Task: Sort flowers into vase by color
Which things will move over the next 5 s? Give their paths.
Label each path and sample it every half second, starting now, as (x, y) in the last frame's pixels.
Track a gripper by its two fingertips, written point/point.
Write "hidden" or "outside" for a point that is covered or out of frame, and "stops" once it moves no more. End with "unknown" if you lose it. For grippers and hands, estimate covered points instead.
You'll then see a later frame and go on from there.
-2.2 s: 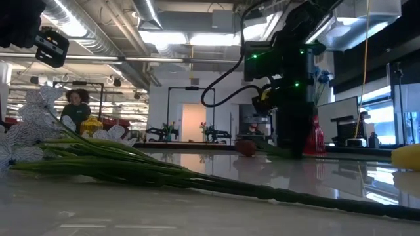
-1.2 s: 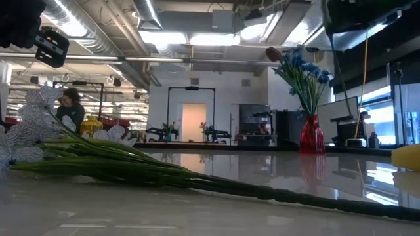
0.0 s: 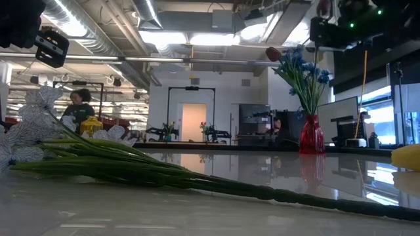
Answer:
red tulip: (319, 47) (315, 60) (312, 72) (311, 77) stops
robot's left gripper: (40, 5)/(40, 5) (40, 5)/(40, 5) (40, 5)/(40, 5) (40, 5)/(40, 5) (40, 1)/(40, 1) outside (157, 44)/(157, 44) (85, 105)/(85, 105) (50, 129)/(54, 130) (30, 147)/(44, 151) (87, 126)/(87, 126)
robot's right gripper: (317, 43)/(317, 43) (312, 65)/(313, 65) (306, 78)/(308, 78) (305, 60)/(316, 61) (306, 34)/(312, 40) (312, 23)/(316, 30) (310, 19)/(312, 27) (301, 24)/(304, 31) (287, 39)/(288, 45) (283, 30)/(283, 37) (284, 34)/(283, 41)

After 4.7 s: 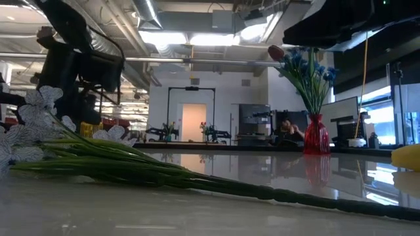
white flower bunch: hidden hidden (98, 31) (93, 39) (99, 56) (104, 72) (105, 76) (105, 79) (106, 80) (108, 80) (109, 80)
robot's left gripper: (33, 156)/(41, 158) (116, 84)/(116, 84) (105, 36)/(105, 36) (90, 38)/(90, 38) (97, 54)/(97, 54) (106, 68)/(110, 69) (106, 74)/(113, 77) (106, 75)/(113, 77) (105, 62)/(112, 65) (118, 36)/(124, 37) outside
robot's right gripper: (284, 34)/(283, 41) (286, 29)/(285, 38) outside outside outside outside outside outside outside stops

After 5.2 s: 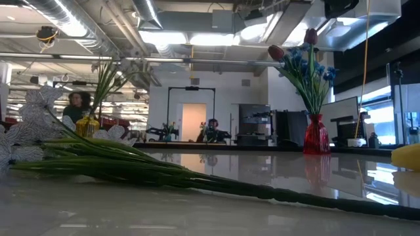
yellow tulip: hidden hidden hidden hidden (26, 116) (70, 82) (113, 47) (101, 46) (89, 44) (85, 42) (85, 44)
robot's left gripper: outside outside outside outside (59, 102)/(59, 102) (150, 14)/(150, 14) (124, 27)/(124, 28) (94, 15)/(95, 15) (91, 25)/(92, 25) (87, 24)/(88, 25) (83, 25)/(83, 25)
robot's right gripper: outside outside/(243, 11) outside/(241, 17) (247, 3)/(241, 20) (246, 5)/(241, 22) outside/(252, 14) outside outside stops

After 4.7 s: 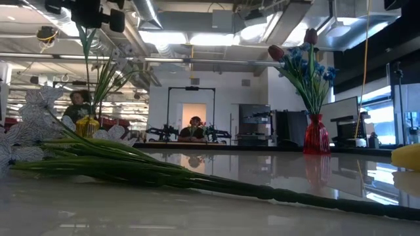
yellow tulip: (86, 42) (84, 45) (86, 54) (90, 60) (92, 66) (83, 77) (72, 83) (70, 84) (70, 84) hidden hidden
white flower bunch: (131, 163) (131, 163) (131, 163) (131, 163) (131, 163) (131, 163) (131, 163) (131, 163) (131, 163) (130, 163) (144, 150)
robot's left gripper: (86, 25)/(86, 25) (83, 25)/(84, 26) (87, 38)/(88, 38) (94, 56)/(99, 58) (93, 44)/(101, 46) (89, 59)/(98, 60) (106, 36)/(113, 35) (135, 5)/outside (123, 10)/outside (114, 143)/(97, 144) (119, 151)/(119, 152)

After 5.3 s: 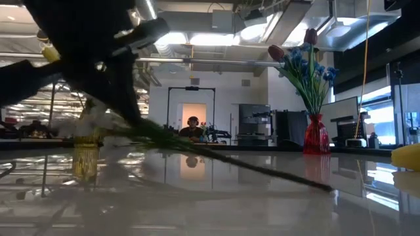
white flower bunch: (155, 139) (156, 144) (151, 156) (149, 156) (145, 155) (143, 152) (142, 148) (125, 148) (108, 148) (110, 147) (115, 90)
robot's left gripper: (139, 123)/(138, 123) (145, 107)/(138, 115) (111, 125)/(126, 120) (127, 122)/(149, 109) (124, 150)/(147, 137) (138, 156)/(156, 150) (138, 154)/(154, 151) (107, 150)/(119, 156) (99, 148)/(100, 158) (101, 151)/(103, 159) (135, 89)/(135, 89)

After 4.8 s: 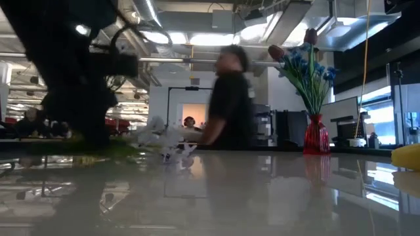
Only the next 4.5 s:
white flower bunch: (118, 146) (113, 31) (123, 16) (165, 6) (183, 8) (207, 18) (235, 27) (235, 28) (235, 29) (233, 24)
robot's left gripper: (112, 149)/(112, 149) (126, 5)/(126, 5) (152, 3)/(153, 2) outside outside outside outside outside outside outside
robot's right gripper: outside outside outside/(244, 23) outside/(213, 2) outside outside outside outside outside outside

